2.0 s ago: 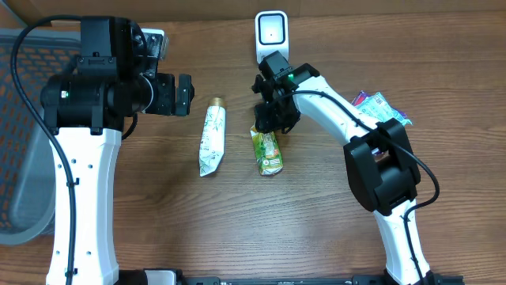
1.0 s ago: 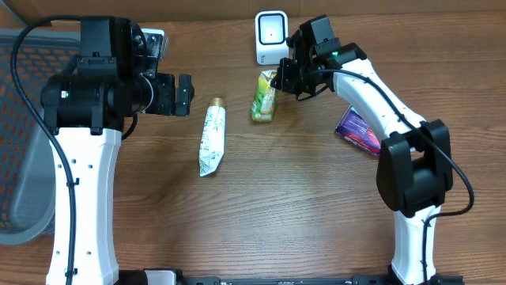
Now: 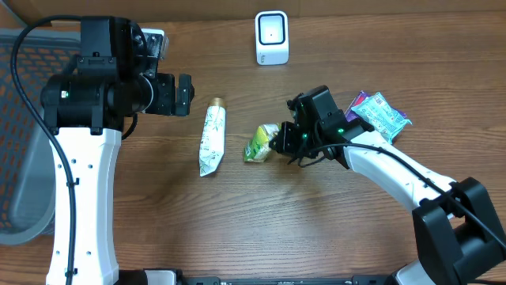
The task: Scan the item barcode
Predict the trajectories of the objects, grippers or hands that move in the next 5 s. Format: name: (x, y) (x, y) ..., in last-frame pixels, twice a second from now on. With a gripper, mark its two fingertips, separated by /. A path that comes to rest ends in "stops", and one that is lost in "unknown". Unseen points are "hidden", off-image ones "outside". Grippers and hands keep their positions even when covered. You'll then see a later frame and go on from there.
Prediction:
green snack pouch: (262, 142) (267, 146) (272, 150) (277, 154) (277, 158) (277, 158) (278, 158) (278, 158) (279, 158) (277, 158) (273, 158)
right gripper: (270, 140)/(272, 146) (274, 141)/(279, 149) (278, 142)/(286, 152) (282, 142)/(293, 154) (288, 155)/(286, 177) (284, 151)/(288, 170) (281, 151)/(288, 166) (271, 155)/(272, 175) (291, 142)/(299, 157) (291, 158)/(296, 166) (289, 160)/(293, 166)

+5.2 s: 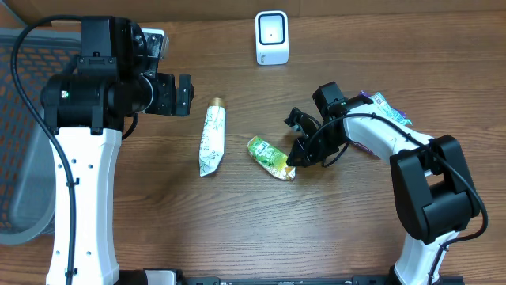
green snack pouch: (271, 158) (279, 149) (283, 147) (284, 148) (284, 148) (286, 149) (289, 150) hidden hidden (289, 150) (289, 150)
right gripper: (288, 161)/(292, 166) (292, 152)/(299, 162) (282, 158)/(290, 172) (287, 154)/(297, 169) (286, 157)/(299, 169) (290, 153)/(299, 167) (293, 150)/(300, 164) (285, 159)/(303, 165) (282, 166)/(301, 172) (281, 146)/(294, 158) (283, 152)/(300, 158)

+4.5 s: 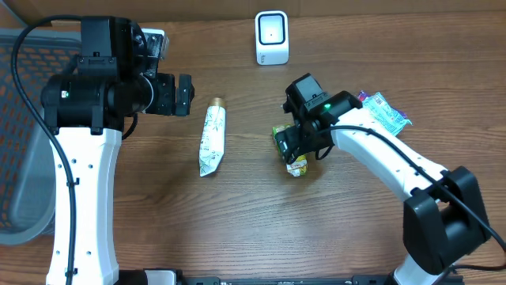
green snack pouch: (289, 150) (289, 150) (283, 139) (281, 109) (290, 76) (287, 42) (285, 8) (285, 13) (285, 15) (285, 15) (291, 20)
right gripper: (281, 146)/(294, 158) (283, 152)/(300, 158) (282, 145)/(295, 150) (283, 120)/(286, 128) (287, 91)/(291, 96) (283, 50)/(292, 53) (278, 9)/(293, 9) (283, 18)/(295, 14) (288, 22)/(299, 17) stops

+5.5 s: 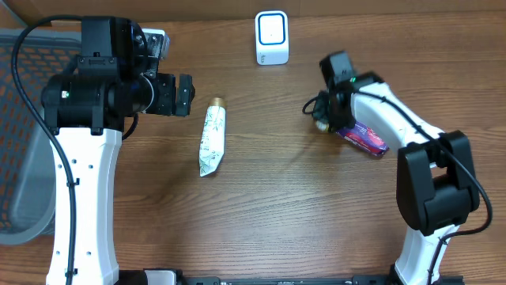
green snack pouch: (326, 112) (338, 117) (351, 121) (365, 123) (382, 124) (398, 124) stops
purple packet: (370, 126) (380, 128) (389, 130) (403, 131) (419, 131) (435, 131) stops
light blue packet: hidden hidden (410, 120) (418, 121) (432, 121) (447, 121) stops
right gripper: (318, 116)/(330, 120) (330, 116)/(344, 122) (342, 116)/(357, 123) (349, 117)/(365, 125) (352, 117)/(370, 128) (356, 117)/(375, 131) (260, 105)/(260, 123) (232, 119)/(234, 135) (205, 133)/(208, 146) (205, 136)/(208, 148) (215, 135)/(216, 147)

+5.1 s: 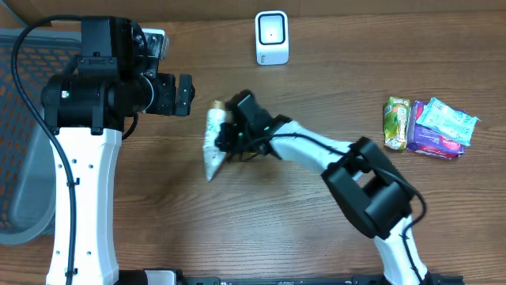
white tube with gold cap: (214, 140) (272, 148) (292, 158) (279, 163) (269, 167) (269, 168) (280, 166) (292, 140) (288, 127) (284, 136) (285, 140)
right gripper: (217, 135)/(217, 147) (266, 148)/(273, 157) (284, 165)/(298, 167) (261, 182)/(277, 180) (249, 190)/(272, 184) (257, 190)/(280, 185) (271, 190)/(288, 185) (282, 149)/(298, 152) (281, 125)/(297, 134) (268, 137)/(286, 146) (265, 143)/(283, 156)

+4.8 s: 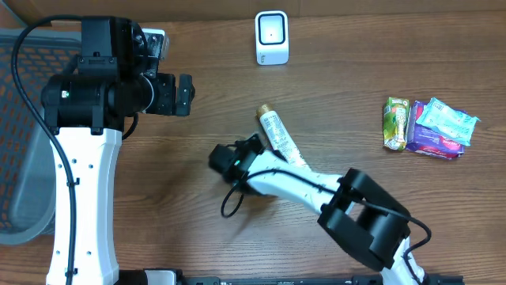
white tube with gold cap: (284, 142) (286, 138) (288, 134) (290, 131) (290, 132) (291, 134) (291, 144) (290, 152) (289, 158) stops
right gripper: (257, 146)/(277, 158) (278, 138)/(292, 151) (299, 130)/(307, 144) (314, 122)/(318, 137) (305, 116)/(309, 131) (294, 112)/(299, 123) (296, 119)/(301, 130) (298, 120)/(301, 134) (299, 125)/(301, 140) (296, 135)/(302, 149) (292, 140)/(302, 153)

